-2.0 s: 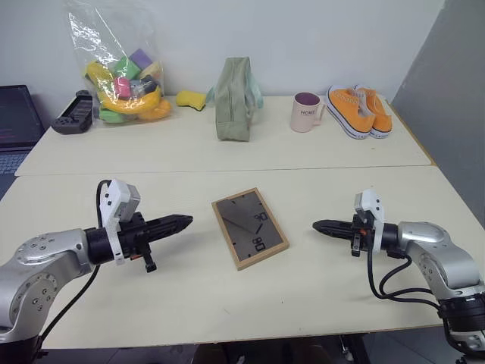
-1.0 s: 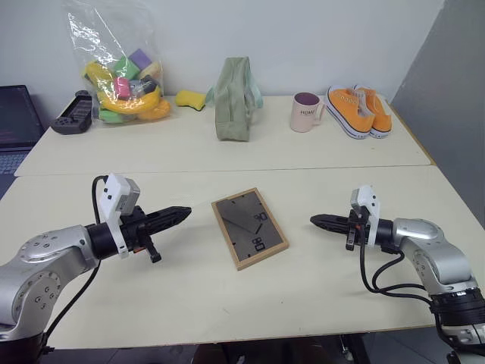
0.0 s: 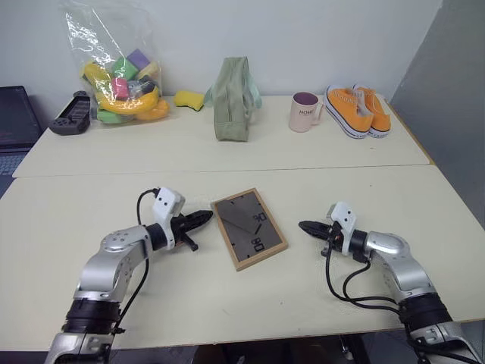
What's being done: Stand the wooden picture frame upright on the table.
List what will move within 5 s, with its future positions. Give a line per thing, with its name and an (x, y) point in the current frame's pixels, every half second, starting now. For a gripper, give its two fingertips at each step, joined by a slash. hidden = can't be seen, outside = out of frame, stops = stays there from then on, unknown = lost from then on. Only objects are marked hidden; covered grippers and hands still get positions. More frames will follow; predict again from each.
wooden picture frame: (250, 229) (252, 227) (252, 225) (252, 225) (254, 226) (255, 226) (255, 226) (255, 227) (244, 226) (244, 227) (239, 226)
left gripper: (213, 214)/(212, 212) (220, 213)/(219, 211) (223, 207)/(222, 205) (215, 218)/(214, 215) (215, 224)/(213, 225) (222, 228)/(218, 231) (229, 234)/(222, 242) (232, 232)/(220, 245) stops
right gripper: (299, 225)/(299, 222) (284, 234)/(285, 232) (280, 235)/(281, 232) (290, 233)/(291, 230) (298, 229)/(298, 227) (299, 228)/(300, 226) (294, 229)/(295, 226) (289, 235)/(289, 233) (271, 229)/(271, 226) (261, 226)/(262, 224) (261, 236)/(262, 233)

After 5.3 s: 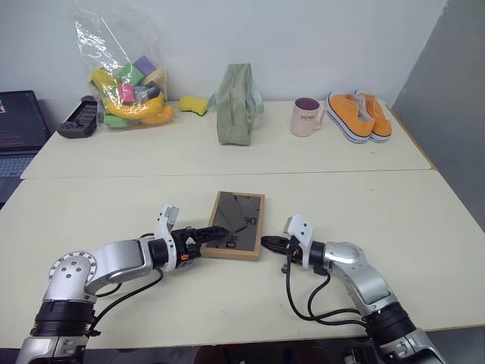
wooden picture frame: (236, 225) (233, 224) (235, 221) (238, 218) (242, 191) (243, 157) (243, 157) (243, 156) (250, 159) (256, 160) (253, 153)
left gripper: (229, 231)/(216, 243) (228, 230)/(216, 243) (227, 230)/(217, 241) (226, 231)/(220, 238) (227, 208)/(222, 214) (226, 183)/(221, 186) (224, 183)/(219, 182) (221, 183)/(216, 178) (226, 186)/(220, 179) (233, 188)/(225, 180) (231, 181)/(224, 174)
right gripper: (261, 242)/(261, 239) (260, 240)/(261, 238) (263, 239)/(264, 237) (265, 238)/(266, 236) (273, 237)/(274, 234) (285, 229)/(287, 225) (283, 204)/(288, 196) (281, 180)/(290, 166) (272, 170)/(283, 155) (263, 166)/(277, 151) (262, 165)/(277, 151)

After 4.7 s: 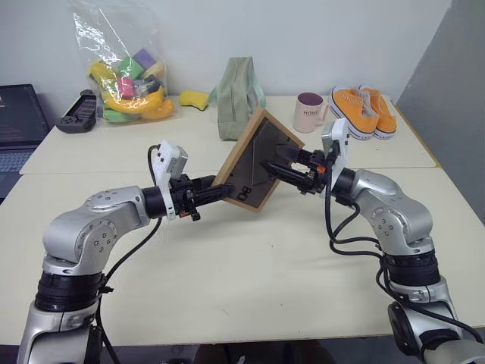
wooden picture frame: (257, 159) (251, 149) (257, 158) (249, 169) (250, 183) (255, 196) (253, 187) (259, 187) (258, 194) (259, 201) (258, 206)
left gripper: (234, 187)/(227, 180) (230, 177)/(222, 170) (234, 183)/(227, 177) (227, 189)/(221, 187) (228, 200)/(222, 203) (230, 211)/(224, 215) (233, 206)/(227, 212) (242, 213)/(236, 218) (241, 219)/(234, 224) (240, 226)/(233, 230) (238, 230)/(231, 234)
right gripper: (260, 162)/(276, 148) (264, 168)/(277, 152) (279, 190)/(291, 172) (299, 206)/(306, 185) (302, 198)/(307, 176) (299, 196)/(306, 171) (286, 190)/(294, 163) (280, 199)/(284, 174) stops

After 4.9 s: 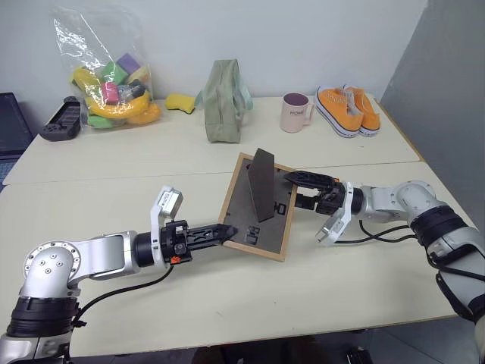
wooden picture frame: (258, 206) (259, 206) (260, 204) (261, 203) (261, 202) (262, 200) (261, 199) (256, 205) (243, 200) (227, 156) (231, 154)
left gripper: (238, 230)/(231, 234) (238, 230)/(231, 234) (240, 228)/(233, 233) (240, 227)/(233, 231) (241, 225)/(234, 229) (242, 223)/(235, 228) (241, 218)/(234, 225) (241, 210)/(229, 225) (223, 221)/(204, 214) (210, 233)/(191, 213) (203, 237)/(183, 213)
right gripper: (280, 197)/(283, 176) (280, 194)/(282, 183) (282, 192)/(282, 182) (282, 192)/(283, 182) (283, 191)/(283, 181) (283, 190)/(284, 179) (282, 190)/(284, 180) (279, 195)/(280, 185) (271, 196)/(270, 182) (250, 181)/(254, 168) (246, 187)/(251, 176)

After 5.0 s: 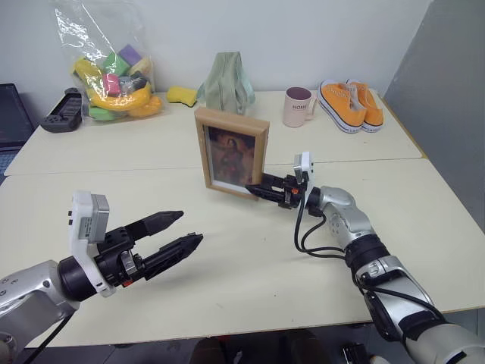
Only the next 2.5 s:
wooden picture frame: (231, 154) (233, 189) (232, 191) (232, 192) (237, 193) (240, 193)
left gripper: (203, 237)/(183, 213) (204, 228)/(184, 206) (192, 247)/(173, 223) (173, 241)/(151, 217) (174, 232)/(152, 207) (183, 229)/(161, 207)
right gripper: (246, 187)/(251, 176) (246, 215)/(251, 206) (246, 217)/(251, 208) (247, 219)/(252, 209) (249, 222)/(255, 207) (289, 228)/(298, 211)

